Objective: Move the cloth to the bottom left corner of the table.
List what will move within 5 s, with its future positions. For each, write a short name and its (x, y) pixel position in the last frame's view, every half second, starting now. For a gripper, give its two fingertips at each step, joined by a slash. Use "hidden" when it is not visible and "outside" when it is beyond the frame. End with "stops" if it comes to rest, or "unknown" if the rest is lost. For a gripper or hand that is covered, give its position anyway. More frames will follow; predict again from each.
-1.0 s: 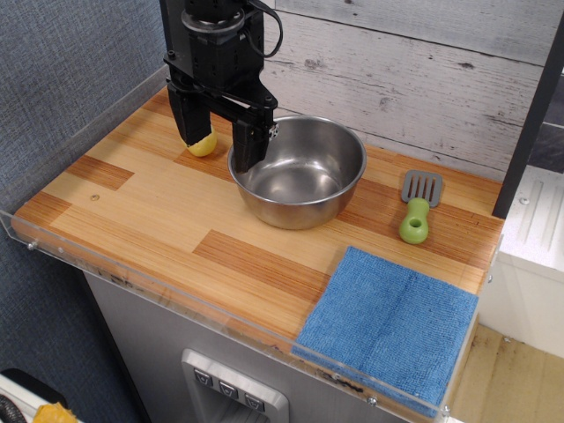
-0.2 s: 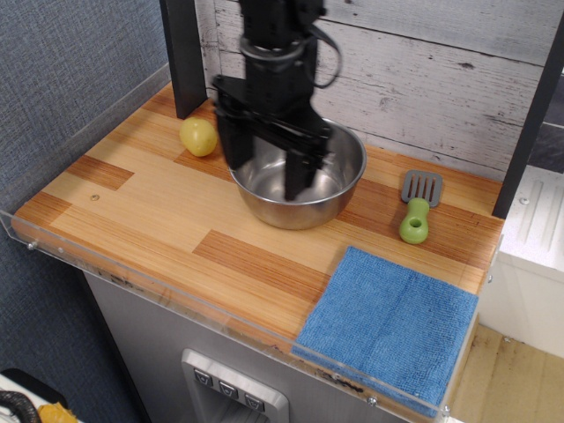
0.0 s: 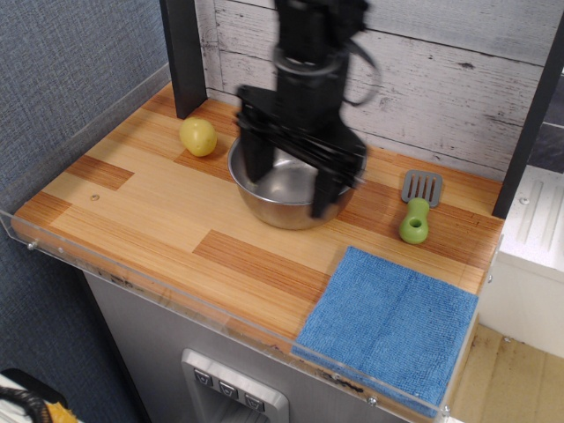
blue cloth: (389, 328) (389, 328) (389, 328) (389, 328) (389, 328) (389, 327) (389, 326) (350, 297) (311, 267) (210, 256) (150, 241)
steel bowl: (297, 172) (297, 172) (297, 172) (297, 172) (297, 172) (297, 172) (297, 172) (293, 171) (290, 169) (279, 157) (277, 154)
black gripper: (256, 180)/(322, 216) (288, 259)/(357, 298) (313, 316)/(382, 356) (333, 320)/(402, 358) (367, 325)/(431, 369) (367, 326)/(431, 369) (367, 327)/(431, 368) (328, 295)/(385, 330) (290, 263)/(338, 291) (182, 259)/(229, 278) (118, 246)/(161, 263)

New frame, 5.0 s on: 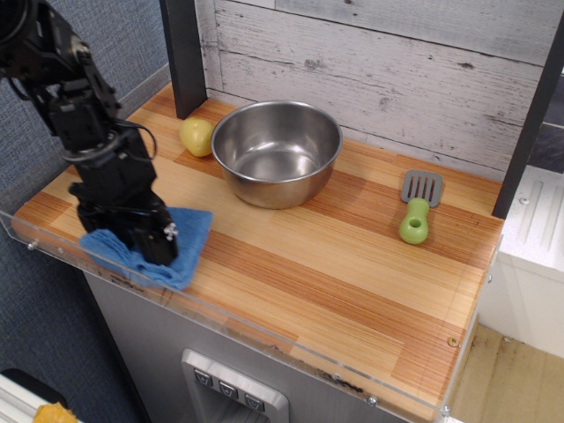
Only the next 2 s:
blue cloth: (150, 241) (150, 216) (156, 198) (153, 200) (151, 202)
black gripper: (118, 246)/(161, 263) (130, 208)/(166, 233) (146, 189)/(172, 219) (129, 180)/(160, 210) (108, 164)/(148, 195)

